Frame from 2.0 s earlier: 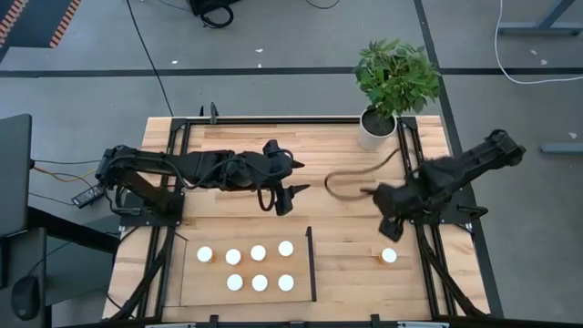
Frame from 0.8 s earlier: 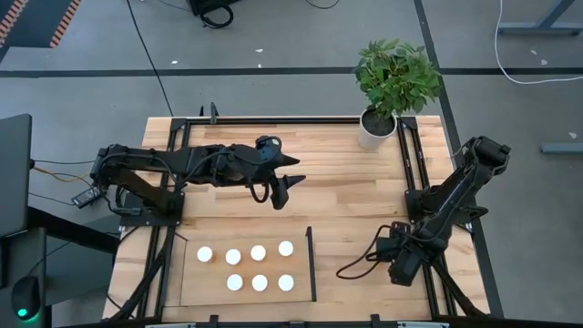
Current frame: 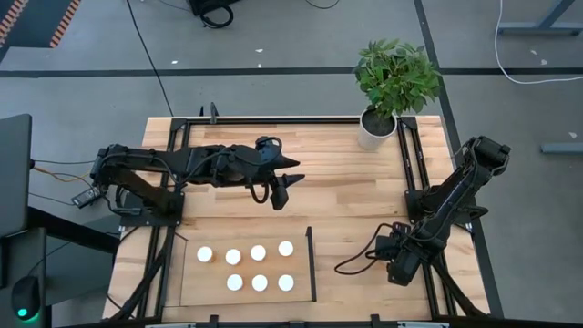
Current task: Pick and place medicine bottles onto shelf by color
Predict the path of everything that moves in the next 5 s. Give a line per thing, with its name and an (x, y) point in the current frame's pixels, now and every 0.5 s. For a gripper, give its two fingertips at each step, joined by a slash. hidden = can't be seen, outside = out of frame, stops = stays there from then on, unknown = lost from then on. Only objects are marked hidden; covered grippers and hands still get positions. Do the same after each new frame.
robot's left gripper: (300, 164)/(304, 175) (296, 166)/(300, 177) (283, 163)/(287, 172) (275, 162)/(278, 168) (256, 162)/(258, 166) (242, 156)/(243, 159) (233, 154)/(235, 157) (224, 155)/(225, 158) (220, 155)/(221, 157) stops
robot's right gripper: (387, 267)/(389, 250) (383, 261)/(386, 248) (366, 233)/(370, 220) (333, 198)/(336, 185) (300, 191)/(304, 178) (278, 196)/(283, 184) (276, 202)/(280, 190) (274, 200)/(279, 188) (269, 198)/(274, 187) (275, 204)/(278, 193) (273, 207)/(278, 194)

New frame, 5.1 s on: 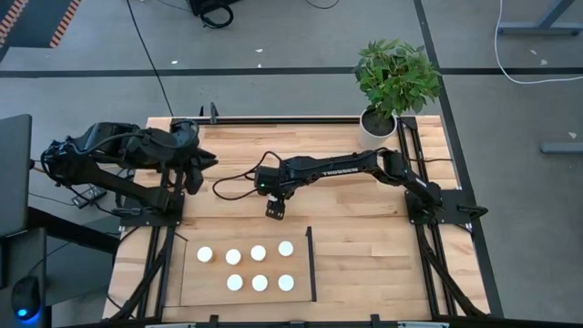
amber medicine bottle with white cap: (206, 255) (206, 255) (206, 255) (206, 255) (206, 257) (207, 262) (207, 270) (207, 281) stops
robot's left gripper: (217, 157)/(219, 161) (207, 180)/(215, 190) (210, 212)/(214, 224) (211, 230)/(212, 236) (208, 242)/(208, 242) (206, 250)/(206, 250) (205, 260)/(205, 260) (206, 272)/(206, 272) (200, 276)/(200, 276) (206, 268)/(206, 268) (216, 279)/(216, 280)
robot's right gripper: (272, 208)/(277, 194) (272, 206)/(278, 189) (277, 164)/(286, 145) (285, 150)/(293, 135) (290, 151)/(295, 140) stops

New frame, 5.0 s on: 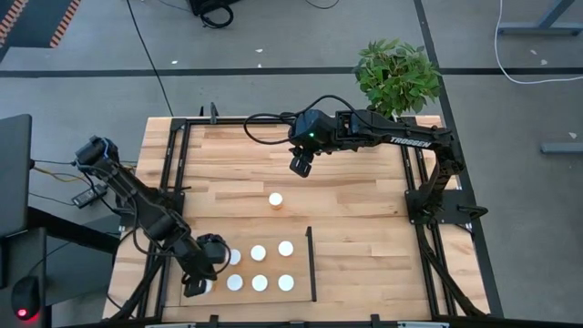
robot's left gripper: (216, 279)/(216, 280) (216, 279)/(216, 279) (221, 284)/(221, 285) (216, 286)/(216, 286) (222, 276)/(222, 276) (210, 258)/(210, 259) (224, 223)/(225, 227) (249, 191)/(252, 203) (267, 179)/(273, 196) (280, 183)/(283, 203) (279, 180)/(283, 201)
robot's right gripper: (290, 150)/(295, 142) (290, 150)/(295, 142) (291, 151)/(296, 142) (292, 151)/(296, 142) (292, 151)/(296, 142) (292, 154)/(296, 145) (297, 156)/(301, 147) (302, 155)/(306, 146) (320, 135)/(326, 126) (331, 134)/(336, 126) (332, 135)/(338, 126)

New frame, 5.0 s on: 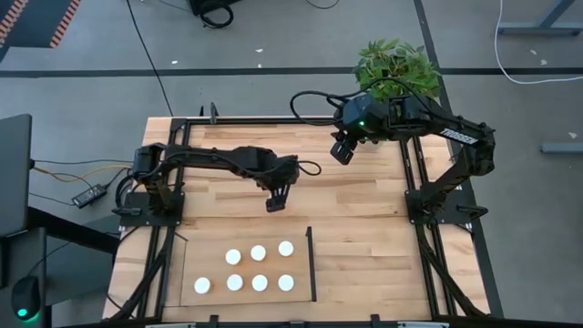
robot's left gripper: (279, 179)/(282, 201) (272, 183)/(276, 203) (273, 189)/(277, 209) (275, 188)/(278, 208) (277, 186)/(279, 207) (279, 187)/(280, 206) (277, 191)/(277, 210) (276, 192)/(277, 211) (277, 196)/(278, 212) stops

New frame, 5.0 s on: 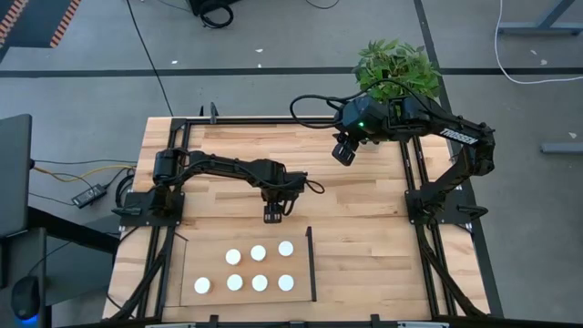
robot's left gripper: (275, 198)/(275, 210) (269, 198)/(269, 210) (270, 196)/(270, 208) (262, 203)/(261, 215) (243, 211)/(243, 224) (222, 219)/(222, 233) (213, 234)/(213, 248) (209, 248)/(209, 262) stops

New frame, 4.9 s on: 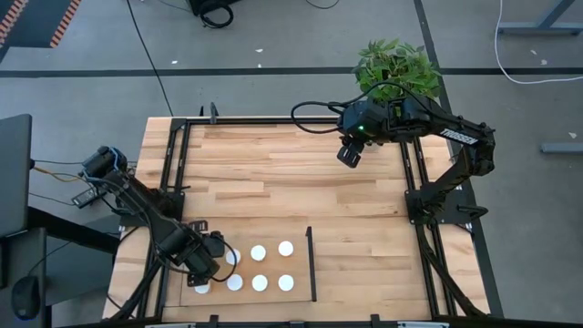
robot's left gripper: (207, 250)/(207, 264) (208, 247)/(208, 266) (209, 248)/(209, 269) (208, 246)/(208, 266) (207, 245)/(207, 266) (220, 224)/(223, 245) (273, 205)/(275, 221) (288, 220)/(288, 223) (287, 229)/(287, 230) (287, 236)/(287, 236) (285, 240)/(285, 241)

